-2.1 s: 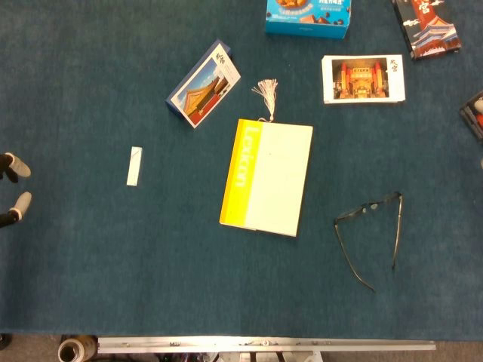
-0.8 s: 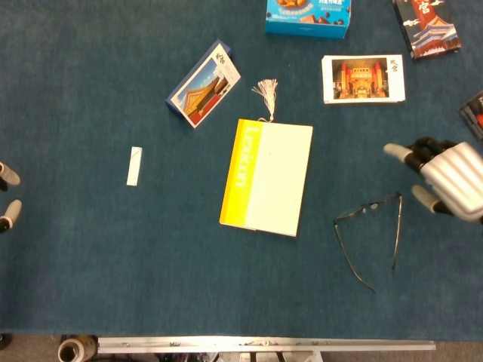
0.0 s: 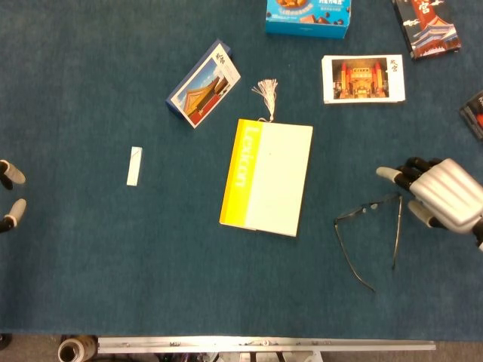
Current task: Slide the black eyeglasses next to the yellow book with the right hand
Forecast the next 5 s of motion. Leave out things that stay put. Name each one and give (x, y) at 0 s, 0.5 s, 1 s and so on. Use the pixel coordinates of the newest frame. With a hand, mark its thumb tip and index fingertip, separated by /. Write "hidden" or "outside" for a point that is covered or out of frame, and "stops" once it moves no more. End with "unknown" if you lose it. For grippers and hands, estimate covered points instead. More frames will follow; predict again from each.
black eyeglasses: (371, 230) (371, 230) (371, 230) (371, 230) (371, 230) (371, 230) (371, 229) (373, 226) (374, 220) (374, 213) (367, 203)
left robot hand: (23, 201)/(23, 181) (22, 202)/(22, 183) (20, 204)/(20, 185) (19, 205)/(18, 186) (20, 205)/(19, 186) (17, 207)/(17, 189) (14, 210)/(14, 191) (14, 211)/(13, 192) (14, 212)/(13, 193) stops
right robot hand: (411, 204)/(378, 171) (408, 204)/(376, 172) (401, 205)/(369, 175) (398, 204)/(365, 173) (398, 202)/(367, 173) (390, 204)/(358, 175) (386, 201)/(354, 172) (382, 196)/(352, 166) (376, 191)/(347, 160) (366, 185)/(337, 154) (354, 176)/(325, 146)

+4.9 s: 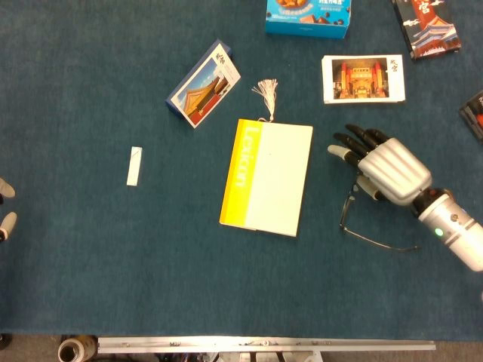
black eyeglasses: (372, 206) (345, 193) (340, 191) (340, 191) (340, 191) (341, 192) (348, 194) (353, 194) (346, 193) stops
left robot hand: (14, 214)/(13, 195) (15, 217)/(14, 198) (18, 213)/(18, 194) (21, 211)/(21, 192) (20, 211)/(20, 192) (20, 211)/(20, 192) (20, 211)/(20, 193) (18, 213)/(18, 195) (20, 212)/(20, 194) (25, 209)/(25, 191) (27, 205)/(27, 187)
right robot hand: (358, 179)/(330, 149) (334, 164)/(305, 135) (340, 144)/(310, 112) (343, 158)/(312, 125) (333, 172)/(302, 142) (331, 185)/(301, 156) (334, 191)/(304, 162) (336, 192)/(307, 164) (338, 185)/(308, 155) (338, 174)/(308, 142) (330, 176)/(301, 138)

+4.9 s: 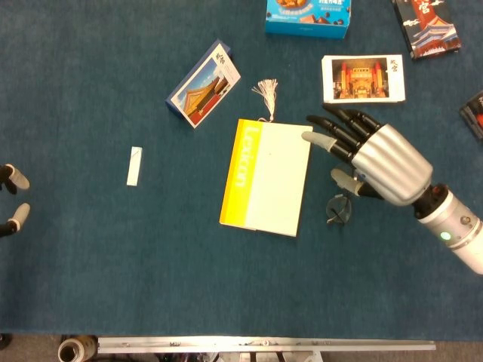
right robot hand: (333, 172)/(303, 135) (321, 192)/(291, 149) (311, 206)/(278, 166) (316, 206)/(282, 166) (329, 195)/(297, 154) (333, 190)/(302, 149) (336, 188)/(306, 147) (336, 184)/(308, 143) (335, 179)/(308, 138) (339, 177)/(312, 137) (345, 178)/(317, 138)

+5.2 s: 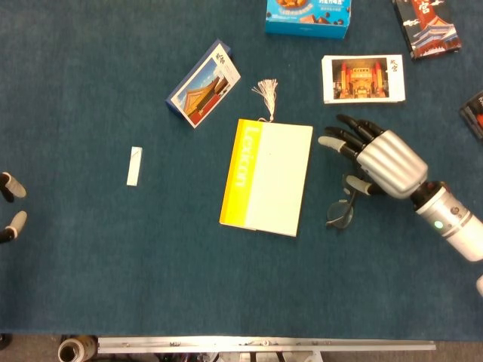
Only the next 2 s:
left robot hand: (24, 213)/(24, 195) (23, 213)/(23, 196) (24, 213)/(24, 195) (26, 205)/(26, 188) (32, 195)/(33, 179)
right robot hand: (348, 179)/(320, 140) (350, 183)/(323, 145) (355, 181)/(328, 141) (376, 162)/(351, 118) outside

